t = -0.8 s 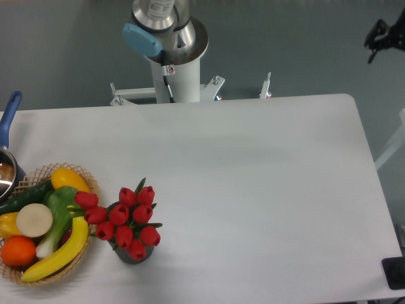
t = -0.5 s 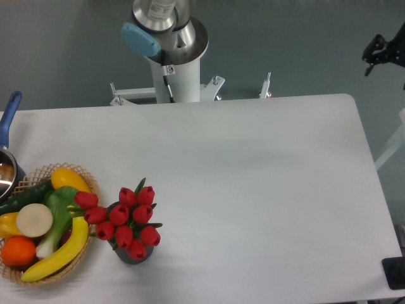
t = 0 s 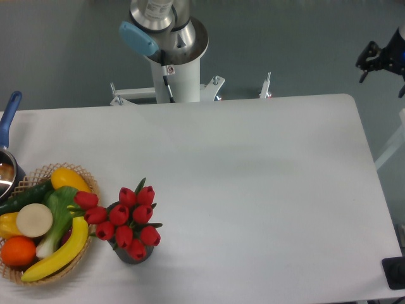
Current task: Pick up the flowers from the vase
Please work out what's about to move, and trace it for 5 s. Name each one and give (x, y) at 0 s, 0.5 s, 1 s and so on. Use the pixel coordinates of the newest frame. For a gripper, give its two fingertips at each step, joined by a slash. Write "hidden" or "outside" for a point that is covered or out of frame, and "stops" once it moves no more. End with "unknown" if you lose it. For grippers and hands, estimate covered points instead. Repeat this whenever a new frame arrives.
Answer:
red tulip bouquet: (123, 222) (123, 222) (123, 222) (123, 222) (123, 222) (122, 223) (122, 223) (120, 223) (116, 219) (117, 218) (124, 210)
gripper: (404, 95)/(365, 81) (378, 96)/(341, 85) (339, 132)/(299, 120) (271, 165)/(233, 143) (220, 191)/(187, 162) (173, 223)/(148, 191) (151, 223)/(128, 189) (132, 222)/(119, 200) (128, 214)/(126, 211) (130, 214)/(128, 212) (132, 207)/(130, 204)

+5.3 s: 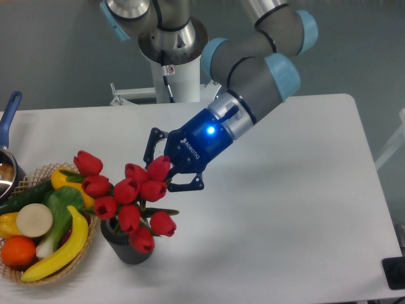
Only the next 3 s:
red tulip bouquet: (128, 199) (155, 186) (199, 181) (252, 181) (299, 180) (300, 173) (301, 168)
gripper: (138, 193)/(136, 190) (155, 185)/(152, 181) (210, 173)/(205, 169) (273, 180)/(266, 176) (310, 177)/(297, 172) (313, 161)/(305, 159) (310, 146)/(303, 145)

